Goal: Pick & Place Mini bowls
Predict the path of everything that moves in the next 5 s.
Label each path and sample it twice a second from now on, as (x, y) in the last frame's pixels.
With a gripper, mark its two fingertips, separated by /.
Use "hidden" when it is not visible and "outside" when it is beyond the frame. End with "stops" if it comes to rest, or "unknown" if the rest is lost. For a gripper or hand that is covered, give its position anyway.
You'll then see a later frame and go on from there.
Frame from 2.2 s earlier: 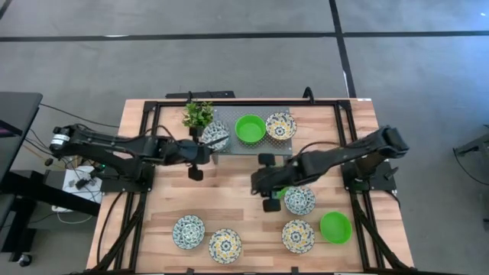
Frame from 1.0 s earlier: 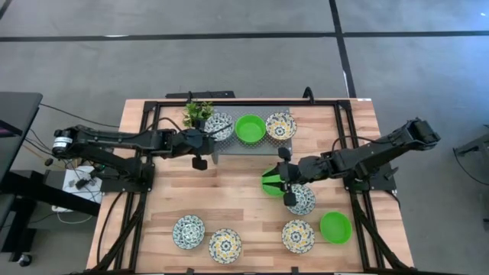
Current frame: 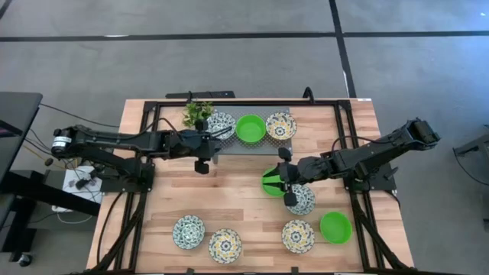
blue patterned bowl: (189, 232) (189, 232) (189, 232) (189, 232) (189, 232) (191, 232) (199, 223) (221, 184) (218, 133) (220, 125) (218, 124)
robot's left gripper: (221, 141)/(221, 148) (220, 162)/(219, 170) (210, 185)/(209, 192) (190, 208)/(189, 215) (187, 214)/(186, 220) (187, 217)/(186, 220) (202, 212)/(202, 213) (223, 165)/(223, 166) (206, 118)/(206, 118) (209, 115)/(209, 115) (204, 118)/(205, 118)

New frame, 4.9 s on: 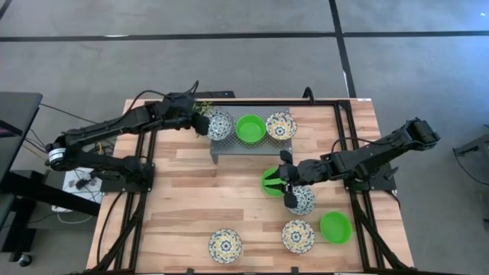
robot's left gripper: (205, 118)/(206, 118) (204, 118)/(205, 118) (206, 119)/(208, 120) (206, 117)/(208, 118) (202, 115)/(203, 117) (209, 150)/(209, 153) (209, 188)/(208, 191) (206, 191)/(204, 194) stops
robot's right gripper: (265, 187)/(265, 180) (265, 185)/(265, 179) (266, 185)/(265, 179) (266, 185)/(265, 179) (266, 187)/(266, 181) (267, 189)/(266, 183) (267, 194)/(267, 188) (265, 191)/(266, 185) (266, 196)/(267, 190) stops

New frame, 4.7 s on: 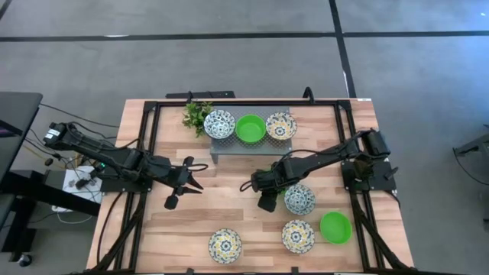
green bowl: (271, 181) (273, 180) (272, 182) (247, 170) (248, 130) (251, 121) (251, 123) stops
robot's right gripper: (266, 194)/(267, 190) (268, 194)/(270, 190) (267, 196)/(267, 195) (247, 182)/(247, 182) (249, 145)/(249, 144) (250, 136)/(250, 136) (250, 139)/(250, 139) (249, 141)/(249, 141) (249, 141)/(249, 137) (248, 134)/(248, 129) (264, 164)/(265, 159)

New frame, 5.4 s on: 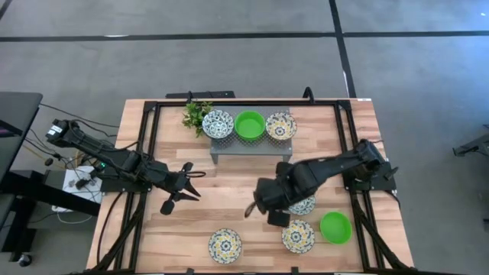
yellow patterned bowl: (298, 237) (298, 237) (298, 237) (298, 237) (297, 237) (296, 237) (289, 240) (274, 214) (269, 181) (274, 158) (279, 134)
robot's right gripper: (275, 200)/(276, 195) (286, 209)/(287, 204) (298, 225)/(299, 222) (312, 227)/(314, 225) (308, 226)/(311, 224) (306, 226)/(308, 224) (297, 231)/(297, 230) (279, 201)/(280, 200) (278, 153)/(278, 153) (296, 118)/(297, 118) (296, 116)/(297, 116)

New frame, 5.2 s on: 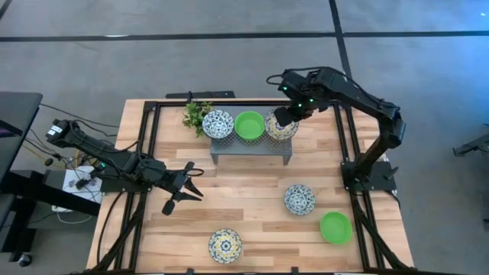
robot's left gripper: (203, 197)/(201, 200) (203, 197)/(201, 200) (203, 197)/(201, 200) (203, 197)/(201, 200) (203, 197)/(201, 200) (203, 197)/(201, 200) (203, 197)/(201, 200) (203, 197)/(201, 200) (201, 199)/(200, 202) (199, 217)/(197, 220) (223, 216)/(220, 222)
robot's right gripper: (293, 119)/(293, 119) (292, 119)/(293, 119) (293, 120)/(294, 119) (292, 119)/(292, 119) (289, 120)/(289, 120) (290, 122)/(293, 121) (292, 122)/(295, 120) (282, 117)/(285, 115) (277, 150)/(278, 146) (282, 189)/(282, 185) (279, 217)/(278, 213)

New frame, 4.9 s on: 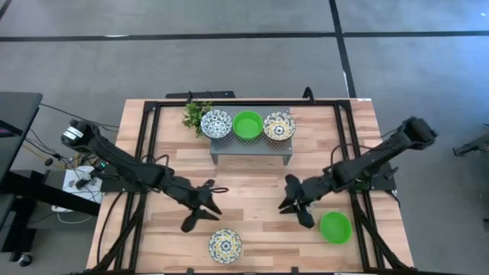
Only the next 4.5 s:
blue patterned bowl: (300, 199) (300, 199) (300, 199) (300, 196) (301, 194) (296, 196) (270, 195) (246, 192) (241, 193) (238, 192)
robot's left gripper: (221, 215)/(218, 220) (224, 216)/(222, 222) (224, 216)/(222, 222) (224, 216)/(222, 222) (224, 216)/(222, 222) (224, 216)/(222, 222) (226, 214)/(222, 220) (235, 194)/(230, 204) (234, 196)/(230, 203) (232, 199)/(229, 202)
robot's right gripper: (280, 213)/(279, 209) (284, 223)/(283, 219) (297, 211)/(298, 207) (297, 216)/(298, 213) (296, 210)/(297, 206) (297, 205)/(298, 204) (267, 215)/(267, 214) (252, 205)/(252, 204) (249, 206)/(248, 205) (247, 203)/(245, 201)

